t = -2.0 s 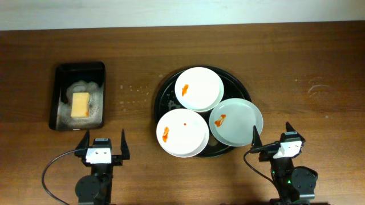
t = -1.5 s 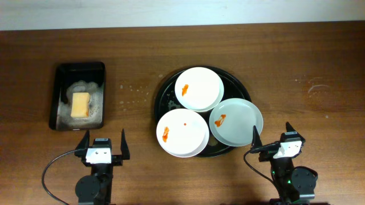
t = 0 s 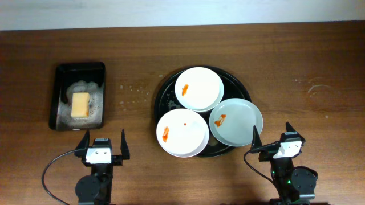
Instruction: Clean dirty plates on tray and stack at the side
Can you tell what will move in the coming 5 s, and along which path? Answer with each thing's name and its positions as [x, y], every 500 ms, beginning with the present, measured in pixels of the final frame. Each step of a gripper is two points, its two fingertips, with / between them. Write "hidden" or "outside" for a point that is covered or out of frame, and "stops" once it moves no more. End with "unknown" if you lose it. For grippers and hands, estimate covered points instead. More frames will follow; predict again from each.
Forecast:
robot's left gripper: [90, 131]/[122, 130] [90, 131]/[122, 130] [90, 131]/[122, 130] [90, 131]/[122, 130] [90, 131]/[122, 130] [90, 131]/[122, 130] [90, 131]/[122, 130] [90, 131]/[122, 130] [90, 131]/[122, 130] [83, 132]/[115, 129] [94, 114]/[128, 122]
robot's right gripper: [256, 127]/[286, 123] [256, 127]/[286, 123] [256, 127]/[286, 123] [256, 127]/[286, 123] [256, 127]/[286, 123] [256, 127]/[286, 123] [256, 127]/[286, 123] [256, 127]/[286, 123] [256, 127]/[286, 123] [251, 127]/[281, 120] [249, 110]/[277, 104]

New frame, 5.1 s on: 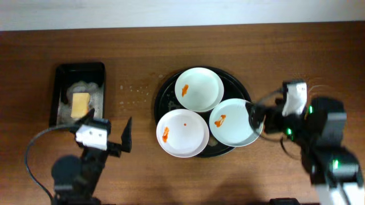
yellow sponge: [80, 105] [80, 105] [80, 105] [80, 105] [80, 105] [81, 104] [82, 103] [83, 103] [84, 103] [85, 103] [90, 103]
robot's left gripper: [95, 109]/[129, 117] [117, 97]/[146, 104] [117, 96]/[147, 94] [73, 104]/[92, 96] [66, 104]/[86, 96] [62, 111]/[83, 106] [72, 111]/[88, 108] [74, 105]/[90, 102] [75, 110]/[92, 106] [79, 106]/[86, 105] [89, 98]/[89, 98]
robot's right gripper: [248, 103]/[275, 99] [213, 109]/[238, 106] [208, 105]/[233, 107] [216, 102]/[240, 106] [222, 106]/[248, 111] [223, 111]/[250, 116] [224, 115]/[251, 120] [224, 114]/[251, 120] [224, 113]/[251, 119] stops

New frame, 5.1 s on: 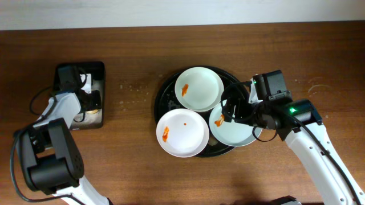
yellow sponge: [91, 102] [112, 79] [192, 84] [192, 77] [193, 87] [188, 85] [182, 88] [186, 93] [185, 92] [185, 90] [188, 88]
cream white plate: [199, 89] [199, 89] [199, 89] [199, 89] [198, 91] [198, 91] [197, 92] [197, 92] [197, 92] [202, 90] [209, 86]
pale blue-grey plate: [236, 122] [236, 122] [236, 122] [236, 122] [236, 124] [236, 124] [236, 123] [236, 123] [236, 123] [234, 128] [231, 133]
robot's left gripper: [92, 103]/[92, 103] [111, 81]/[111, 81] [191, 85]/[191, 85] [193, 78]/[193, 78] [193, 88]/[193, 88] [185, 82]/[185, 82] [181, 92]/[181, 92] [188, 94]/[188, 94] [183, 95]/[183, 95] [183, 95]/[183, 95] [182, 90]/[182, 90]
robot's right gripper: [223, 111]/[250, 116] [215, 88]/[237, 89] [219, 89]/[228, 90] [221, 91]/[223, 91] [221, 91]/[222, 91] [221, 91]/[221, 91] [221, 91]/[221, 91] [220, 91]/[221, 91] [215, 91]/[223, 92] [219, 91]/[219, 91] [236, 82]/[236, 82]

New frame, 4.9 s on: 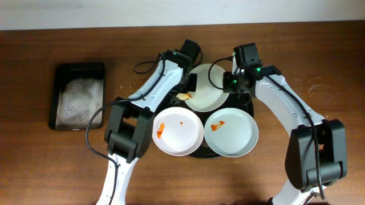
yellow sponge: [186, 89] [194, 83] [208, 88] [195, 85] [203, 88] [201, 89] [189, 87] [181, 86] [190, 87] [203, 88] [201, 87]
cream white plate: [206, 88] [221, 80] [223, 82] [221, 83] [222, 84] [222, 84] [224, 78] [228, 68] [222, 73] [214, 83] [213, 81]
robot's left gripper: [185, 90]/[185, 90] [195, 84]/[198, 84] [209, 89]/[209, 89] [200, 92]/[200, 92] [212, 80]/[212, 80] [204, 93]/[204, 93] [189, 81]/[189, 81] [179, 86]/[179, 86] [198, 79]/[198, 79] [206, 88]/[206, 88] [211, 86]/[211, 86]
robot's right gripper: [231, 84]/[231, 84] [243, 75]/[243, 75] [242, 74]/[242, 74] [241, 76]/[241, 76] [241, 76]/[241, 76] [243, 76]/[243, 76] [248, 64]/[248, 64] [241, 58]/[241, 58] [234, 69]/[234, 69] [230, 73]/[231, 73] [233, 69]/[233, 69]

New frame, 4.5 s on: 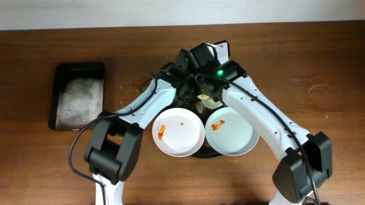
yellow sponge: [203, 88] [201, 87] [199, 86] [200, 91] [191, 91] [185, 87] [186, 86] stops
cream white plate: [214, 83] [213, 81] [213, 80] [214, 76] [216, 80] [225, 80] [240, 75] [254, 69] [245, 75] [236, 80] [229, 84]
robot's left gripper: [206, 88]/[206, 88] [211, 86]/[211, 86] [198, 83]/[198, 83] [206, 92]/[206, 92] [194, 92]/[194, 92] [186, 86]/[186, 86] stops
robot's right gripper: [230, 73]/[231, 73] [233, 69]/[233, 69] [233, 69]/[233, 69] [232, 63]/[232, 63] [234, 63]/[234, 63] [236, 67]/[237, 67] [244, 65]/[248, 63] [243, 79]/[244, 79] [232, 82]/[239, 81] [234, 87]/[235, 87] [230, 75]/[239, 75]

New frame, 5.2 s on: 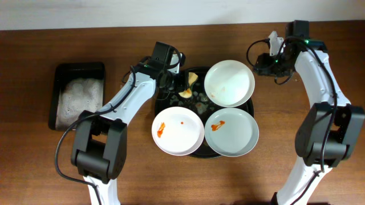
yellow sponge: [188, 85] [188, 84] [187, 88] [183, 92] [181, 95] [181, 95] [181, 95] [181, 96] [140, 94] [99, 93] [91, 104]
cream white plate: [229, 84] [226, 84] [226, 78] [225, 74] [250, 71] [299, 80] [317, 89] stops
robot's left gripper: [189, 86]/[189, 86] [189, 85]/[189, 85] [189, 85]/[189, 85] [183, 90]/[187, 91] [182, 88]/[188, 89] [182, 77]/[188, 79] [176, 75]/[185, 78] [173, 93]/[188, 97] [182, 88]/[182, 88] [93, 79]/[93, 79] [89, 103]/[93, 103]
robot's right gripper: [253, 70]/[263, 71] [249, 79]/[249, 79] [255, 67]/[255, 67] [247, 63]/[247, 63] [267, 68]/[267, 68] [344, 91]/[344, 91] [329, 77]/[338, 87] [264, 76]/[281, 81] stops

